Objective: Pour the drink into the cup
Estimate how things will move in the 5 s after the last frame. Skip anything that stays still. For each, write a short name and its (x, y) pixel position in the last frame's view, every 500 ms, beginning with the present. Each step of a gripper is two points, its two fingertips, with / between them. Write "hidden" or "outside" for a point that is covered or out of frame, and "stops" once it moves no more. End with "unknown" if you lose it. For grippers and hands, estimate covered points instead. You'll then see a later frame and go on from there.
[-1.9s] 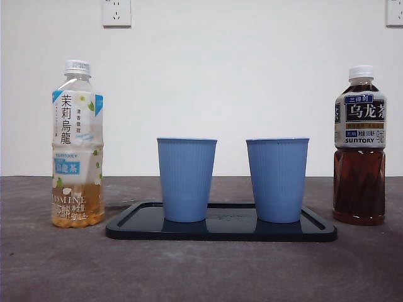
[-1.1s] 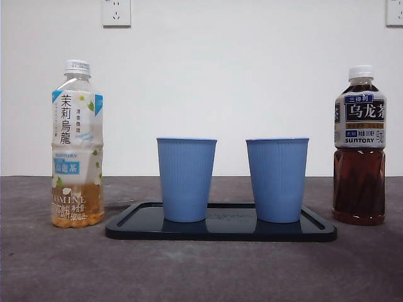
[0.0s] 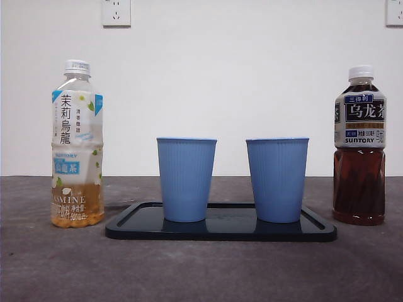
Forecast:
left gripper: outside outside outside outside outside outside outside outside outside (32, 3)/(0, 12) (39, 9)/(0, 22)
right gripper: outside outside outside outside outside outside outside outside (351, 86)/(402, 104) (340, 114)/(397, 130) (328, 141)/(383, 150)

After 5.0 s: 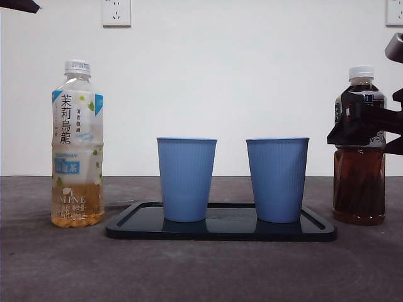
dark oolong tea bottle: (360, 146) (361, 146) (372, 146) (382, 103) (364, 104) (365, 104) (363, 97) (362, 95) (359, 98) (380, 86) (374, 124)
left gripper: (39, 9)/(0, 22) (39, 9)/(0, 22) (39, 9)/(0, 22) (36, 15)/(0, 28) (35, 15)/(0, 28) (35, 15)/(0, 28) (35, 15)/(0, 28) (35, 16)/(0, 29) (35, 16)/(0, 29) (31, 21)/(0, 34) (29, 24)/(0, 37)
right gripper: (328, 141)/(383, 150) (336, 142)/(362, 147) (345, 141)/(373, 145) (367, 115)/(389, 109) (361, 127)/(373, 117) (366, 127)/(374, 117) (369, 120)/(375, 111) (367, 117)/(374, 108) (359, 121)/(368, 111) (356, 89)/(383, 87) (348, 123)/(375, 126)

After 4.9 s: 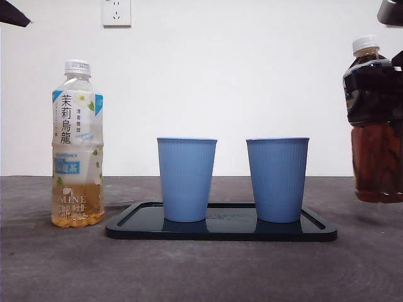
dark oolong tea bottle: (375, 121) (364, 145) (364, 145) (371, 147) stops
jasmine tea bottle with white label: (77, 145) (77, 145) (77, 145) (77, 145) (77, 145) (77, 145) (77, 145) (77, 145) (79, 145) (74, 129) (78, 108)
left gripper: (29, 24)/(0, 37) (29, 24)/(0, 37) (28, 25)/(0, 38) (28, 25)/(0, 38) (15, 41)/(0, 58) (45, 61)/(10, 85) (80, 109)/(27, 129) (102, 139)/(50, 147) (110, 142)/(71, 146) (102, 132)/(75, 126) (101, 124)/(84, 113)
right gripper: (349, 120)/(377, 124) (339, 140)/(366, 143) (337, 140)/(366, 144) (325, 132)/(389, 139) (340, 98)/(398, 111) outside outside outside outside outside outside

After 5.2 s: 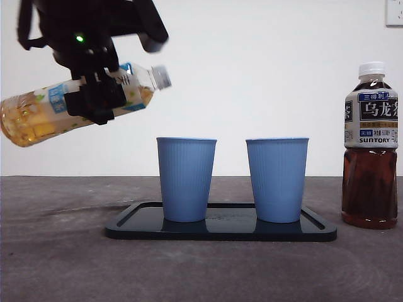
jasmine tea bottle with white label: (84, 101) (82, 90) (81, 83) (77, 72) (89, 65) (52, 124) (70, 144) (71, 144) (68, 145) stops
left gripper: (102, 123)/(90, 113) (92, 116)/(87, 107) (85, 110)/(81, 101) (97, 92)/(84, 83) (120, 65)/(82, 63) (81, 121)/(46, 126) (97, 140)/(63, 144) (100, 132)/(59, 137) (103, 106)/(38, 113) outside outside

